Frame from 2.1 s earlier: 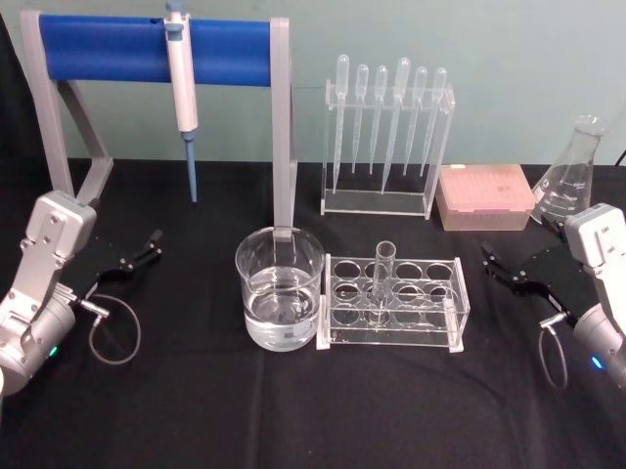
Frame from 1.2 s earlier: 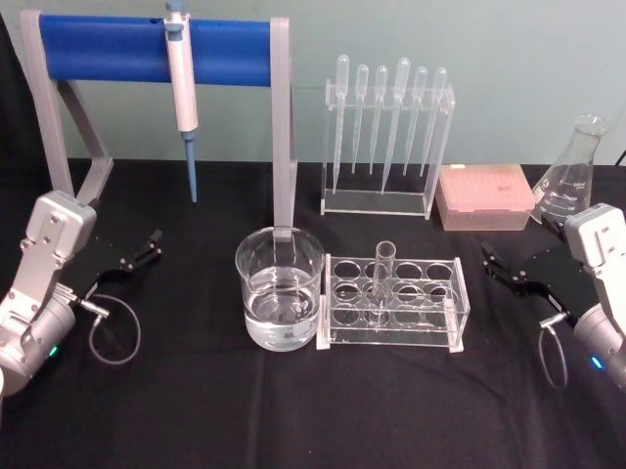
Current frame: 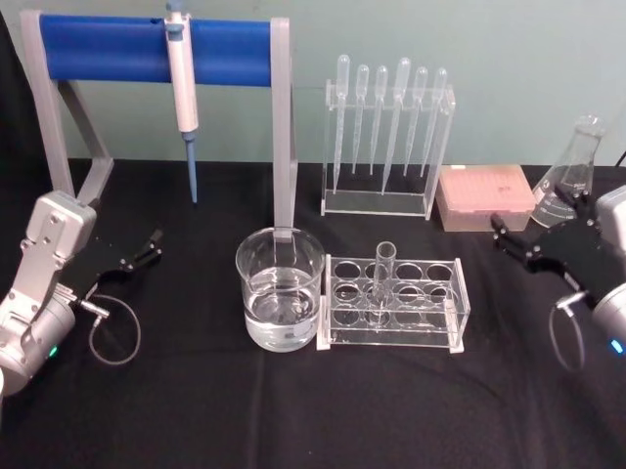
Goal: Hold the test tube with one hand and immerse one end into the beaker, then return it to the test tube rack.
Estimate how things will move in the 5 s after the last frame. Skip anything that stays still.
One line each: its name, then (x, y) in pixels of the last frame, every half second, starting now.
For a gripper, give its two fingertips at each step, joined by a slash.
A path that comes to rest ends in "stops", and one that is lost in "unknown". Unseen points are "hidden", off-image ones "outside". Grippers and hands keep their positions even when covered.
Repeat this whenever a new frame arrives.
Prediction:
glass test tube: (381, 282) (381, 282) (381, 282) (381, 282) (381, 282) (381, 282) (383, 281) (385, 279) (386, 277) (389, 257) (395, 218)
robot's right gripper: (495, 225)/(554, 193) (499, 235)/(556, 196) (453, 325)/(486, 263) (406, 327)/(432, 267) (373, 300)/(400, 244) (360, 295)/(388, 241) (363, 289)/(386, 244) (370, 277)/(381, 255) (374, 272)/(381, 259) (376, 250)/(383, 236) (384, 199)/(390, 185)

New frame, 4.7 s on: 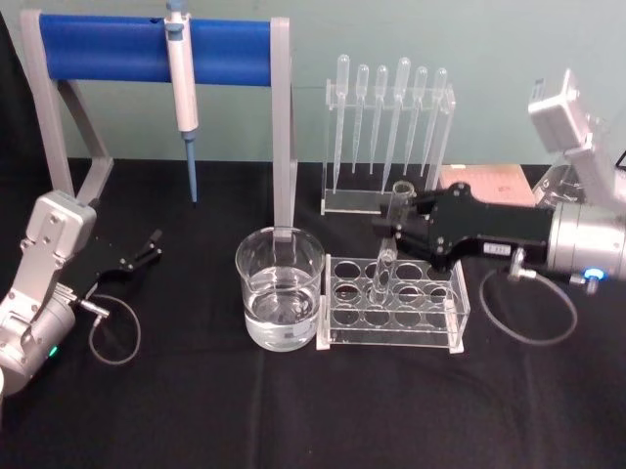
glass test tube: (391, 243) (398, 200) (400, 190) stops
robot's right gripper: (378, 232)/(384, 218) (387, 185)/(393, 171) (388, 174)/(394, 160) stops

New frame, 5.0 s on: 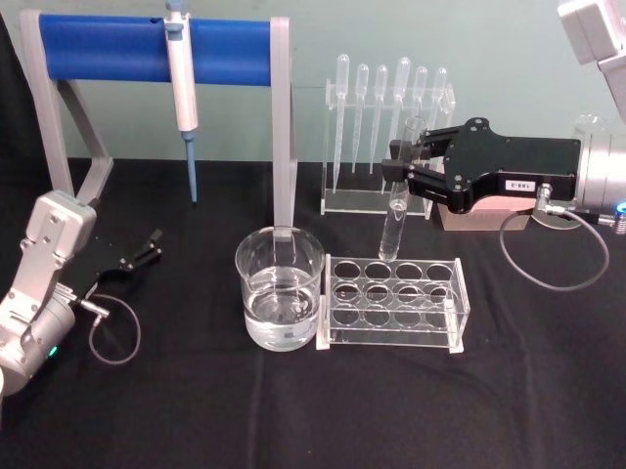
glass test tube: (401, 189) (401, 189) (401, 189) (401, 189) (401, 189) (401, 189) (401, 189) (401, 189) (396, 184) (356, 168) (320, 181)
robot's right gripper: (389, 173)/(395, 159) (389, 173)/(395, 159) (389, 173)/(395, 159) (389, 173)/(395, 159) (389, 173)/(395, 159) (389, 173)/(395, 159) (389, 173)/(395, 159) (389, 173)/(395, 159) (389, 173)/(395, 159) (352, 150)/(357, 134) (291, 156)/(296, 141)

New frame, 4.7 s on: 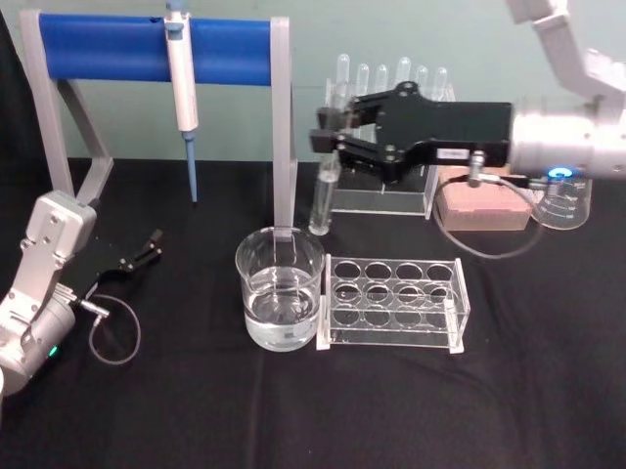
glass test tube: (331, 159) (313, 195) (295, 231) (285, 254) (287, 260) stops
robot's right gripper: (321, 144)/(326, 128) (281, 170)/(286, 155) (269, 218)/(274, 204) (273, 246)/(278, 232) stops

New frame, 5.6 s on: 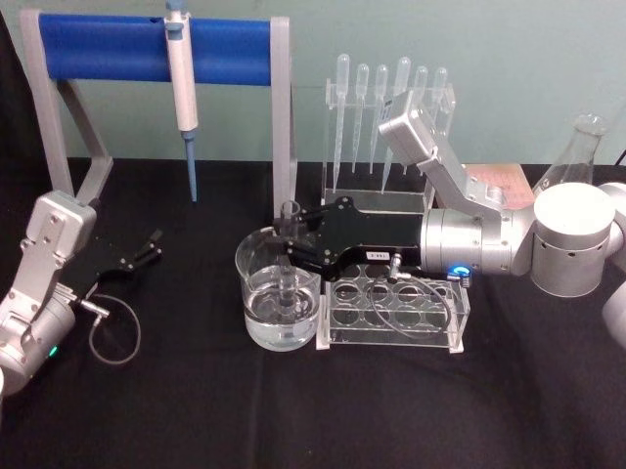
glass test tube: (288, 260) (288, 260) (288, 260) (288, 260) (288, 260) (288, 260) (288, 260) (288, 260) (288, 260) (290, 236) (292, 197)
robot's right gripper: (274, 248)/(279, 234) (274, 248)/(279, 234) (274, 248)/(279, 234) (274, 248)/(279, 234) (274, 248)/(279, 234) (274, 248)/(279, 234) (274, 248)/(279, 234) (274, 248)/(279, 234) (274, 248)/(279, 234) (276, 231)/(281, 217) (276, 186)/(282, 170)

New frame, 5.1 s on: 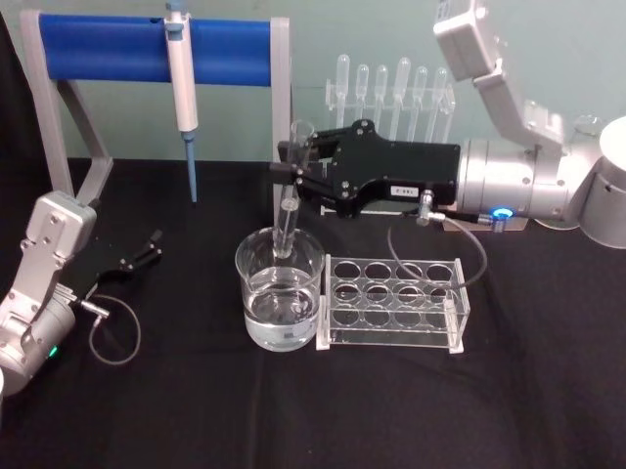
glass test tube: (292, 190) (334, 167) (383, 188) (398, 212) (397, 224) (394, 235) (391, 245) (389, 255) (386, 265) (386, 270) (386, 274)
robot's right gripper: (278, 176)/(284, 160) (316, 144)/(323, 128) (381, 166)/(388, 150) (390, 208)/(397, 193) (387, 215)/(394, 200) (384, 219)/(390, 205) (382, 231)/(388, 217) (377, 243)/(384, 229) (375, 253)/(382, 240) (374, 255)/(381, 242) (370, 259)/(382, 237)

